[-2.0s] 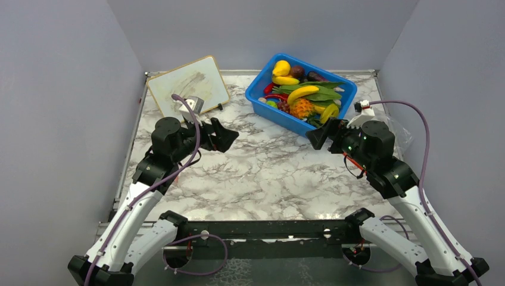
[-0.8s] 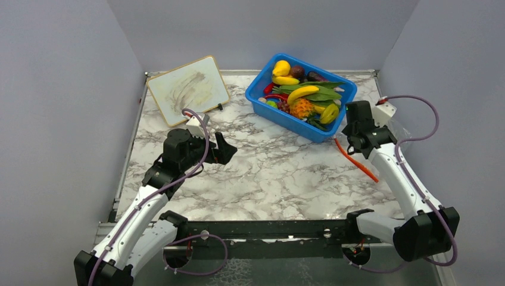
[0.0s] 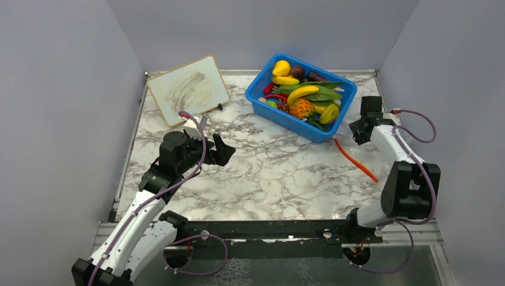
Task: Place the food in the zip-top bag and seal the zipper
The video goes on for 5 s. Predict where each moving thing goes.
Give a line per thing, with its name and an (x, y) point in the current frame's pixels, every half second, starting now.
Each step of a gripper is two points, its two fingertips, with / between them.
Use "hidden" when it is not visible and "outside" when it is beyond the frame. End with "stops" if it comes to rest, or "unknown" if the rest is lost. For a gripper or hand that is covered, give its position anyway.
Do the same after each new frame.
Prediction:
clear zip-top bag with orange zipper: (373, 146) (373, 146) (373, 146) (374, 144) (369, 138) (341, 115) (306, 125) (280, 137) (251, 148) stops
robot's left gripper: (215, 143)/(235, 148) (215, 142)/(234, 148) (214, 142)/(234, 148) (214, 142)/(234, 148) (214, 142)/(234, 148) (215, 142)/(235, 147) (215, 142)/(234, 147) (204, 138)/(226, 141) (203, 141)/(225, 143) (217, 148)/(237, 154) (237, 156)/(254, 170)
robot's right gripper: (355, 131)/(358, 139) (350, 134)/(353, 143) (354, 140)/(354, 141) (363, 137)/(364, 138) (362, 129)/(362, 130) (347, 114)/(347, 114) (320, 114)/(321, 115) (258, 145)/(259, 145) (250, 162)/(251, 162) (257, 157)/(273, 151) (284, 140)/(305, 138)

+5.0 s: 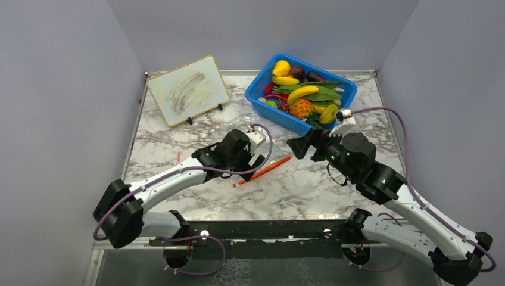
robot's left gripper: (239, 156)/(254, 170) (249, 154)/(261, 170) (252, 156)/(263, 172) (258, 169)/(258, 169) (258, 161)/(265, 170) (260, 162)/(268, 175) (268, 166)/(269, 168) (270, 160)/(270, 160) (272, 151)/(272, 151) stops
robot's right gripper: (289, 140)/(309, 139) (305, 139)/(325, 140) (316, 139)/(335, 142) (315, 140)/(334, 143) (313, 142)/(331, 145) (327, 143)/(344, 147) (329, 141)/(346, 146) (317, 145)/(335, 150) (287, 159)/(297, 161) (270, 161)/(276, 163) (268, 156)/(272, 158)

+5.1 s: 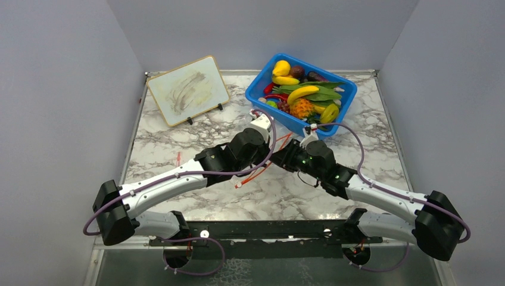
clear zip-top bag with orange zipper: (253, 142) (255, 143) (257, 142) (257, 142) (254, 144) (250, 148) (246, 150) (248, 152) (249, 156) stops
robot's left gripper: (270, 150)/(270, 150) (259, 144)/(259, 144) (256, 151)/(269, 161) (259, 154)/(261, 156) (243, 143)/(243, 143) (240, 153)/(240, 154) (245, 157)/(245, 158) (247, 162)/(247, 162) (251, 167)/(251, 167) stops
robot's right gripper: (268, 156)/(271, 157) (272, 153)/(272, 153) (268, 147)/(268, 147) (266, 149)/(267, 150) (268, 159)/(268, 159) (265, 168)/(269, 168) (264, 151)/(276, 147) (275, 122)/(289, 119) (297, 103)/(317, 99) (295, 112)/(313, 103) (295, 113)/(313, 102)

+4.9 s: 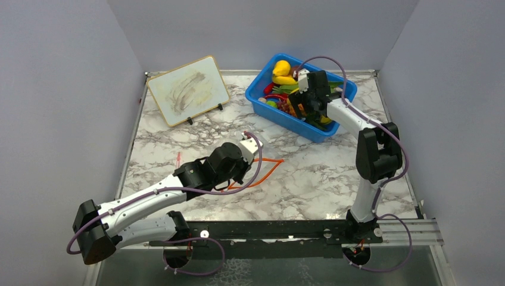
clear zip-top bag with orange zipper: (251, 156) (252, 155) (252, 155) (250, 153) (247, 151) (247, 149) (250, 148) (252, 147) stops
toy pineapple: (305, 111) (306, 111) (307, 111) (309, 106) (311, 101) (306, 112) (296, 139) (285, 166) (276, 180) (271, 177) (268, 173)
long yellow banana: (302, 93) (301, 92) (300, 94) (299, 101) (298, 109) stops
yellow-green star fruit: (329, 115) (329, 115) (329, 115) (326, 118) (323, 122) stops
robot's left gripper: (250, 166)/(250, 166) (250, 165)/(250, 165) (250, 165)/(250, 165) (249, 164)/(249, 164) (246, 162)/(246, 162) (243, 161)/(244, 162) (245, 158)/(245, 158) (248, 156)/(248, 156) (248, 156)/(248, 156) (250, 156)/(250, 156) (255, 160)/(255, 160)
robot's right gripper: (297, 112)/(315, 103) (295, 114)/(311, 104) (296, 115)/(310, 107) (300, 111)/(314, 104) (302, 102)/(318, 96) (302, 95)/(318, 92) (292, 130)/(304, 128) (283, 168)/(289, 166) (279, 173)/(284, 169) (269, 170)/(277, 170) (267, 167)/(275, 169)

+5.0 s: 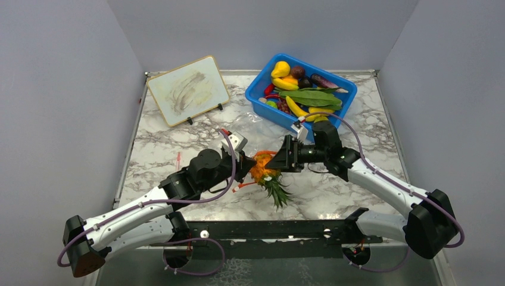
clear zip-top bag with orange zipper: (254, 148) (255, 153) (253, 157) (248, 163) (250, 160) stops
toy pineapple: (267, 173) (266, 167) (263, 169) (255, 177) (257, 175) (260, 173) (259, 173) (258, 172) (261, 173) (261, 172) (258, 168)
robot's left gripper: (256, 161)/(256, 161) (260, 166)/(260, 166) (258, 162)/(258, 162) (256, 160)/(256, 160) (255, 157)/(255, 157) (254, 151)/(254, 151) (255, 151)/(256, 151) (256, 150)/(256, 150) (256, 150)/(256, 150) (254, 149)/(254, 149) (246, 152)/(246, 152)
robot's right gripper: (266, 166)/(274, 170) (267, 158)/(274, 164) (265, 154)/(275, 158) (266, 155)/(276, 158) (275, 158)/(282, 158) (277, 169)/(281, 167) (273, 169)/(277, 168) (270, 173)/(272, 172) (267, 170)/(271, 169) (270, 169)/(271, 169) (269, 151)/(269, 151)

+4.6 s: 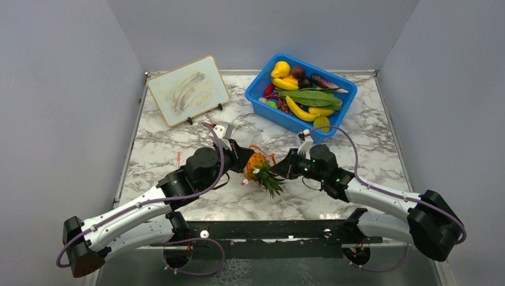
clear zip-top bag with orange zipper: (253, 158) (253, 157) (254, 156) (248, 152) (240, 148) (243, 154) (250, 162) (255, 157) (257, 158) (259, 161) (259, 164)
toy pineapple: (261, 171) (257, 167) (252, 163) (245, 159) (237, 156) (235, 163) (241, 169) (247, 163) (250, 162) (252, 164) (252, 167)
robot's left gripper: (253, 149)/(253, 149) (245, 152)/(245, 152) (247, 145)/(247, 145) (237, 144)/(237, 144) (227, 139)/(227, 139) (234, 143)/(234, 143) (247, 156)/(247, 156) (249, 156)/(249, 156) (249, 156)/(249, 156) (250, 160)/(250, 160) (251, 163)/(251, 163)
robot's right gripper: (271, 168)/(271, 168) (268, 148)/(269, 148) (266, 140)/(267, 139) (265, 132)/(265, 132) (254, 128)/(255, 128) (256, 138)/(256, 138) (265, 149)/(268, 149) (272, 144)/(273, 143) (274, 145)/(281, 143) (276, 125)/(289, 120) (281, 102)/(296, 97)

